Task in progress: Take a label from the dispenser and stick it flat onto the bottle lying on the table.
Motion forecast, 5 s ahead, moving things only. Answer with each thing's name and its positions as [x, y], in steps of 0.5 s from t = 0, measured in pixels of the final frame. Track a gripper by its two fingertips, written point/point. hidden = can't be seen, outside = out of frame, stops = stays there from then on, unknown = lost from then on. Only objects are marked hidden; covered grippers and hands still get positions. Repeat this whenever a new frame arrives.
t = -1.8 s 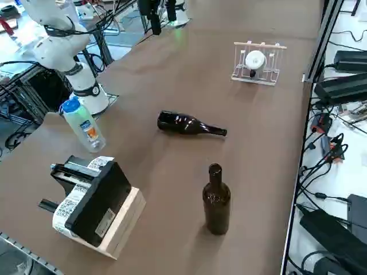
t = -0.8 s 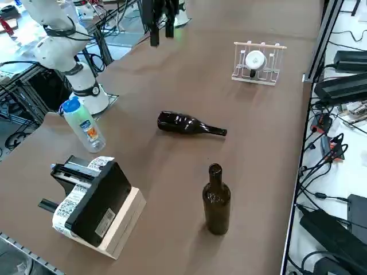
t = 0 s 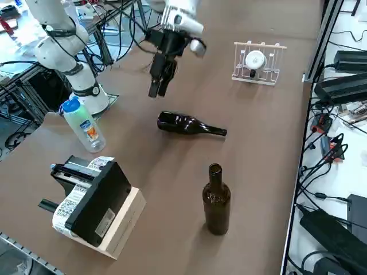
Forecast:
gripper: [152, 96]/[161, 95] [135, 119]/[144, 124] [123, 133]/[132, 142] [111, 148]/[120, 156] [106, 150]/[114, 160] [103, 154]/[110, 164] [100, 155]/[107, 164] [99, 157]/[104, 164] [103, 157]/[106, 162] [107, 155]/[110, 159] [106, 155]/[109, 159]

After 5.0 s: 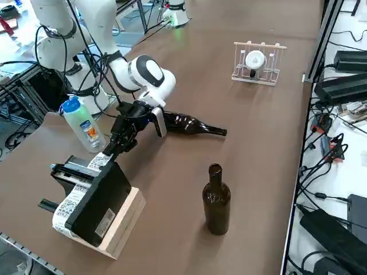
white printed label: [100, 160] [100, 154] [99, 149] [99, 143] [84, 129] [70, 116] [85, 103] [100, 90] [123, 78] [154, 68] [185, 58]
gripper: [106, 155]/[109, 159] [107, 157]/[108, 157] [108, 155]/[108, 156] [103, 137]/[103, 137] [89, 123]/[89, 123] [77, 110]/[78, 110] [70, 88]/[70, 88] [93, 81]/[93, 81] [131, 71]/[131, 71] [170, 54]/[170, 54] [188, 55]/[188, 55]

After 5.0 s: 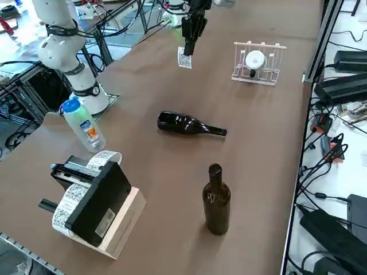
white printed label: [185, 58] [187, 58] [190, 59] [193, 59] [183, 76] [173, 94] [166, 107] [163, 111] [164, 112] [165, 113] [167, 112]
gripper: [188, 55]/[188, 55] [194, 51]/[195, 51] [195, 52]/[196, 51] [195, 57]/[195, 57] [188, 74]/[188, 74] [176, 94]/[177, 94] [169, 106]/[170, 106] [167, 109]/[168, 109] [167, 110]/[167, 110] [169, 111]/[169, 111] [172, 110]/[172, 110]

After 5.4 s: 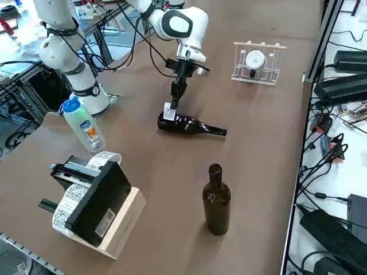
gripper: [174, 109]/[174, 109] [174, 110]/[175, 110] [176, 110]/[176, 110] [176, 109]/[180, 108] [179, 91]/[186, 89] [174, 93]/[180, 90] [172, 105]/[173, 104] [173, 110]/[173, 110] [174, 113]/[174, 113] stops

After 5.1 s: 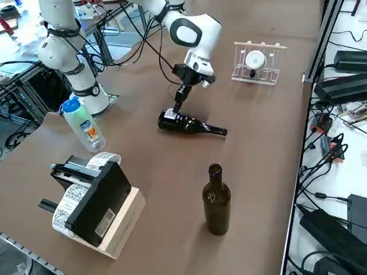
gripper: [176, 112]/[176, 112] [176, 111]/[176, 111] [173, 104]/[173, 104] [170, 99]/[170, 99] [171, 106]/[172, 106] [174, 109]/[174, 109] [175, 110]/[175, 110] [175, 111]/[175, 111] [181, 108]/[181, 108] [188, 87]/[188, 86] [192, 68]/[193, 68]

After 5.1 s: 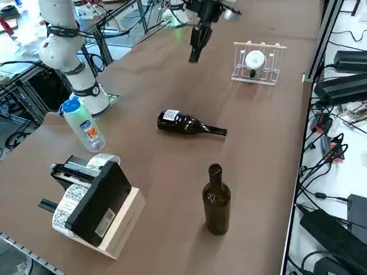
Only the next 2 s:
gripper: [192, 63]/[194, 63] [178, 45]/[189, 39] [174, 36]/[187, 26] [166, 23]/[180, 13] [157, 32]/[172, 21]

